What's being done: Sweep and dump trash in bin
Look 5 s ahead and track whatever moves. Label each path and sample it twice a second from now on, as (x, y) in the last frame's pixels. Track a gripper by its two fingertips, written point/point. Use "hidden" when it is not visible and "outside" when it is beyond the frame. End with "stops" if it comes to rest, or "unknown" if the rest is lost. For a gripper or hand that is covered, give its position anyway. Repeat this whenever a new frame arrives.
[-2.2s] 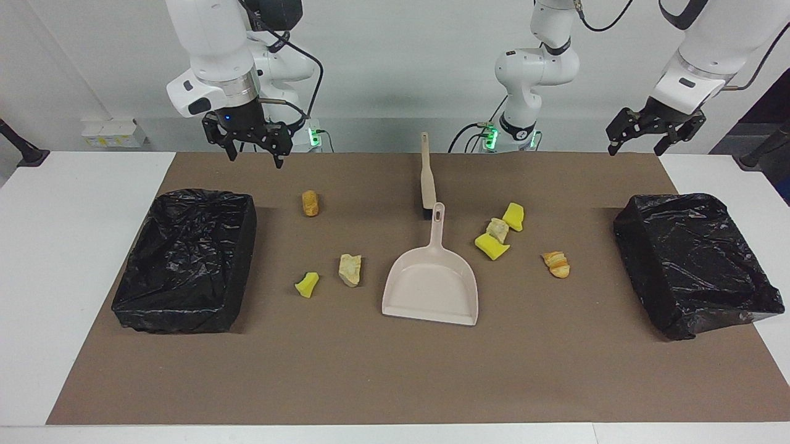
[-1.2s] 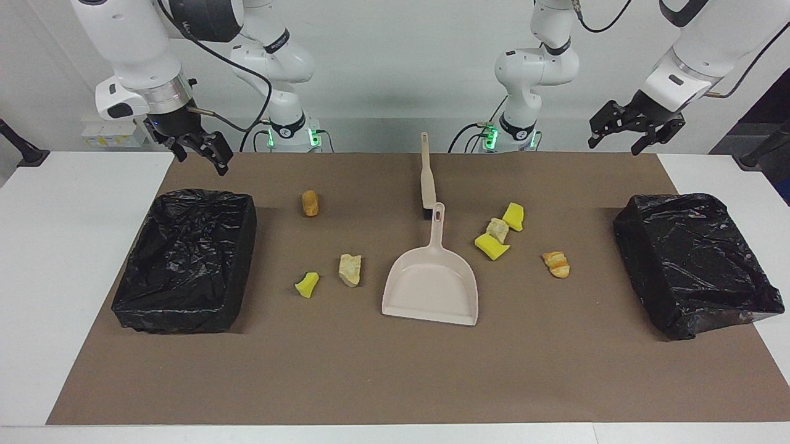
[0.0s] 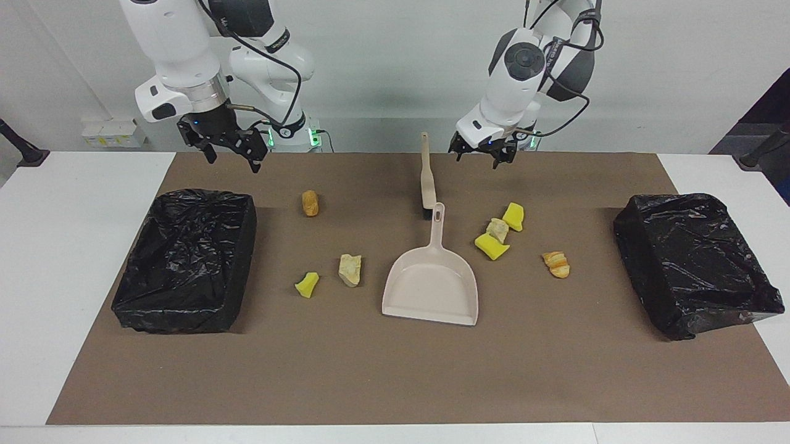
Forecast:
beige dustpan: (431, 279) (431, 279) (431, 279) (431, 279) (431, 279) (431, 279) (431, 279) (431, 279) (431, 279) (443, 276) (452, 266)
beige hand brush: (427, 179) (427, 179) (427, 179) (427, 179) (427, 179) (427, 179) (427, 179) hidden hidden (480, 176) (503, 185)
robot's left gripper: (460, 159)/(494, 166) (427, 162)/(457, 167) (410, 158)/(438, 163) (409, 158)/(435, 162) (412, 159)/(433, 162) (414, 160)/(431, 162) (416, 161)/(427, 162) (425, 158)/(433, 159) (439, 150)/(447, 150) (457, 150)/(465, 149) (487, 159)/(496, 158)
robot's right gripper: (214, 161)/(254, 170) (221, 161)/(262, 169) (239, 168)/(282, 174) (311, 205)/(352, 211) (386, 218)/(423, 224) (417, 222)/(451, 226) (416, 222)/(449, 224) (418, 222)/(448, 224) (428, 218)/(446, 219) (433, 218)/(445, 218) (424, 200)/(435, 197)

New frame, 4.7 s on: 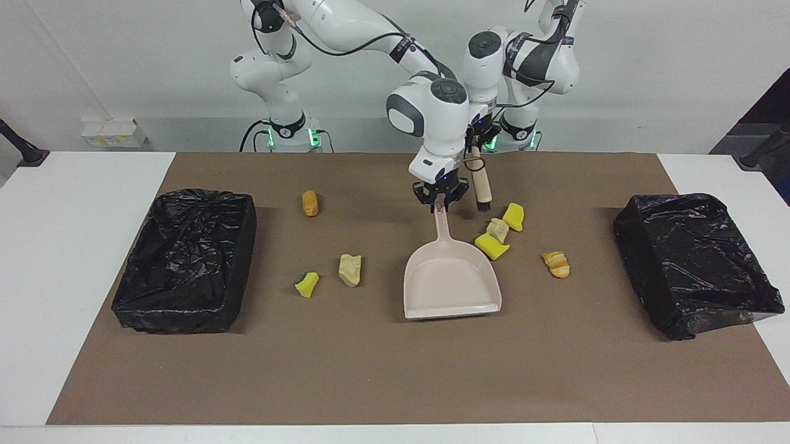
beige dustpan: (451, 274) (454, 258) (451, 252) (444, 247) (433, 243) (427, 238) stops
beige hand brush: (480, 176) (526, 194) (558, 222) (567, 240) (546, 240) (534, 233) (537, 219) (533, 214) (517, 223) (481, 227) (455, 222)
small yellow sponge chunk: (513, 216) (513, 216) (513, 216) (513, 216) (513, 216) (513, 215) (512, 210) (510, 207) (511, 212) (489, 218) (474, 218)
pale beige chunk: (497, 229) (497, 229) (497, 229) (497, 229) (497, 229) (497, 230) (497, 230) (496, 231) (491, 232) (460, 233) (436, 229)
large yellow sponge chunk: (491, 247) (491, 247) (491, 247) (491, 247) (491, 247) (490, 247) (488, 248) (488, 248) (481, 250) (447, 259) (420, 244)
orange striped bread piece: (557, 263) (557, 263) (557, 263) (548, 262) (529, 258) (517, 254) (516, 253) (516, 253) (508, 256) (470, 259) (438, 255)
robot's left gripper: (469, 151)/(477, 150) (512, 170)/(520, 169) (557, 197)/(566, 197) (559, 219)/(568, 219) (537, 214)/(546, 215) (516, 208)/(524, 208) (523, 196)/(531, 194) (518, 191)/(526, 189) (500, 205)/(508, 203) (470, 207)/(477, 206) (436, 198)/(445, 198)
robot's right gripper: (433, 212)/(444, 211) (407, 200)/(417, 195) (393, 210)/(400, 202) (378, 219)/(383, 210) (368, 223)/(371, 213) (364, 220)/(366, 210) (361, 219)/(362, 209) (362, 226)/(363, 217) stops

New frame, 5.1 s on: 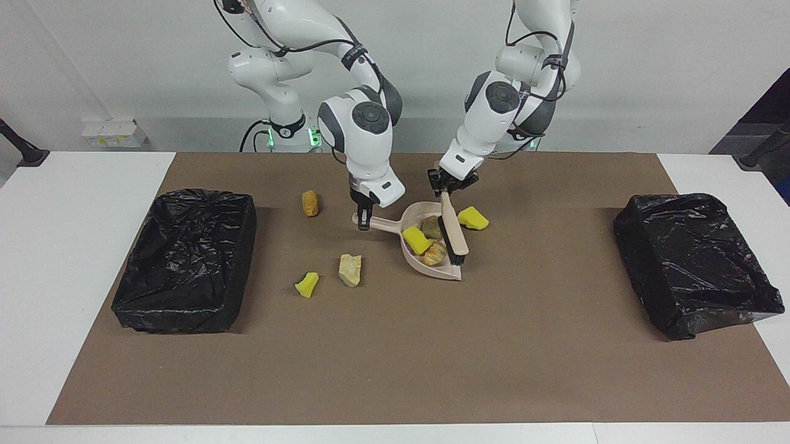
beige dustpan: (426, 237) (426, 237) (427, 238) (427, 238) (427, 238) (427, 238) (427, 239) (412, 237) (377, 234) (310, 231) (247, 235)
beige hand brush: (451, 221) (477, 196) (475, 196) (464, 200) (468, 208) (497, 214) (501, 211) (503, 211) (492, 206) (460, 193) (447, 192)
small yellow sponge chunk: (473, 218) (470, 218) (466, 219) (451, 220) (443, 222) (443, 222) (443, 223) (430, 220) (398, 217) (336, 212) (276, 216)
pale beige chunk: (432, 228) (433, 227) (438, 229) (436, 232) (432, 233) (432, 233) (432, 234) (419, 232) (385, 229) (320, 226) (260, 230)
large yellow sponge chunk: (416, 239) (420, 238) (421, 238) (420, 241) (420, 244) (420, 244) (420, 245) (403, 244) (367, 242) (298, 238) (236, 241)
orange striped bread piece: (433, 254) (438, 259) (439, 259) (439, 259) (439, 259) (439, 259) (439, 261) (425, 260) (389, 259) (319, 258) (253, 263)
robot's left gripper: (437, 196)/(445, 196) (455, 176)/(462, 173) (464, 172)/(470, 168) (445, 181)/(452, 180) (453, 187)/(460, 186) (480, 194)/(488, 193) (484, 188)/(493, 187) (489, 190)/(498, 188) (476, 185)/(485, 184) (439, 171)/(447, 170) (433, 170)/(441, 169)
robot's right gripper: (363, 230)/(364, 220) (363, 230)/(364, 220) (365, 230)/(365, 220) (365, 230)/(365, 221) (365, 230)/(366, 221) (365, 231)/(365, 221) (365, 231)/(365, 221) (357, 233)/(359, 223) (307, 223)/(308, 212) (227, 217)/(232, 205) (154, 213)/(160, 201)

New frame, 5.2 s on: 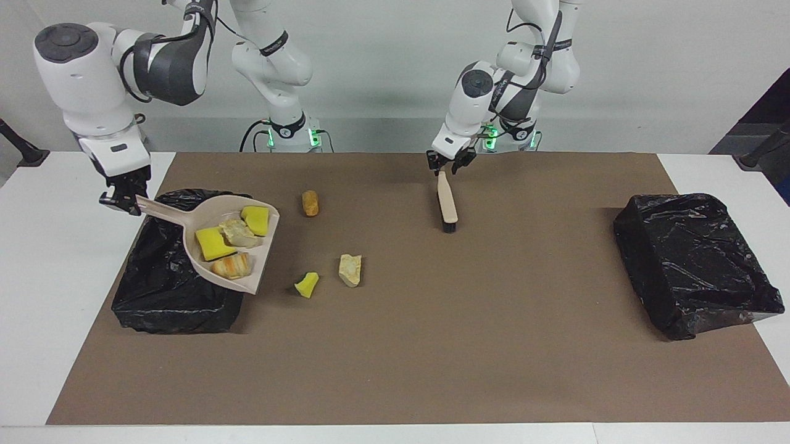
beige dustpan: (225, 238) (165, 227) (170, 234) (164, 239) (149, 227) (139, 218) (141, 218) (167, 232) (213, 261) (278, 282) (351, 308)
small yellow sponge chunk: (255, 220) (200, 210) (206, 216) (225, 229) (231, 232) (231, 232) (231, 232) (231, 232) hidden (231, 232) (231, 232)
pale beige chunk: (239, 233) (182, 222) (191, 229) (207, 240) (208, 244) (206, 244) (206, 244) (206, 244) hidden (206, 244) (206, 244)
large yellow sponge chunk: (215, 243) (156, 231) (169, 239) (187, 245) (189, 245) (188, 245) (189, 243) (189, 243) hidden (189, 243) (189, 243)
orange striped bread piece: (231, 265) (167, 254) (181, 260) (197, 270) (198, 275) (196, 277) (196, 277) (196, 277) hidden (196, 277) (196, 277)
robot's left gripper: (435, 174)/(450, 173) (457, 191)/(486, 188) (527, 215)/(560, 213) (590, 197)/(630, 196) (592, 195)/(632, 193) (589, 187)/(630, 186) stops
robot's right gripper: (136, 213)/(143, 202) (70, 199)/(79, 188) (80, 211)/(87, 200) (73, 209)/(80, 198) (58, 181)/(65, 169) (54, 171)/(62, 159) (52, 167)/(60, 156) (75, 175)/(87, 165) (155, 189)/(171, 183) (241, 201)/(257, 198) (345, 228)/(360, 227)

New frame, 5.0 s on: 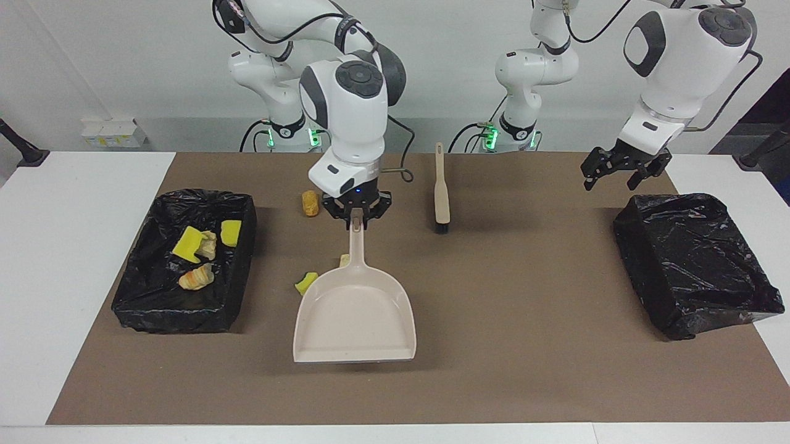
beige dustpan: (355, 310) (429, 279) (455, 285) (460, 290) (463, 292) (467, 292) (467, 292) (467, 292) (466, 292) (465, 293) (484, 300)
robot's left gripper: (590, 187)/(630, 186) (589, 187)/(629, 186) (589, 187)/(628, 186) (591, 188)/(630, 187) (590, 189)/(630, 189) (586, 201)/(625, 201) (544, 237)/(582, 241) (469, 246)/(504, 250) (445, 238)/(477, 241) (455, 238)/(466, 239) (474, 243)/(485, 244)
robot's right gripper: (351, 227)/(365, 227) (422, 203)/(435, 203) (450, 215)/(462, 215) (446, 223)/(458, 222) (451, 227)/(463, 226) (446, 228)/(466, 226) (400, 217)/(433, 218) (326, 203)/(366, 208) (284, 175)/(325, 182) (257, 164)/(299, 173) (247, 159)/(289, 166)

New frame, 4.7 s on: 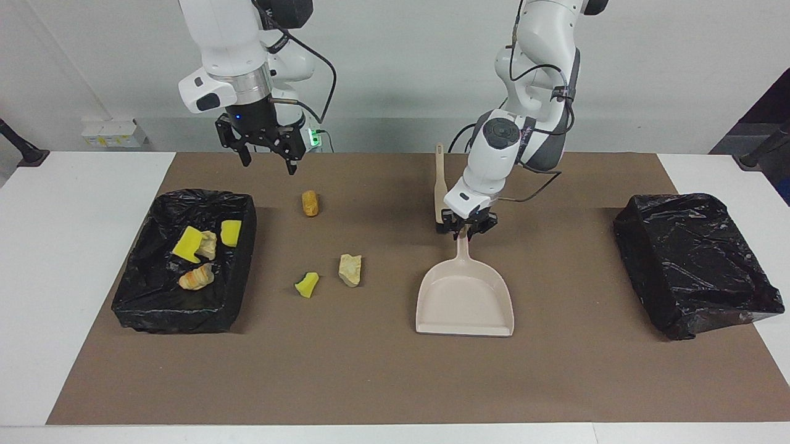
beige dustpan: (464, 294) (494, 303) (524, 313) (533, 302) (524, 283) (520, 269) stops
robot's left gripper: (455, 238)/(467, 239) (492, 245)/(503, 247) (537, 250)/(549, 254) (570, 250)/(580, 258) (576, 249)/(583, 259) stops
robot's right gripper: (250, 164)/(292, 172) (246, 156)/(288, 163) (240, 151)/(282, 158) (291, 147)/(334, 150) (392, 147)/(430, 150) (423, 152)/(457, 155) (425, 160)/(453, 163) (421, 159)/(444, 161) (428, 162)/(450, 163) (434, 164)/(444, 164) (433, 167)/(441, 168)

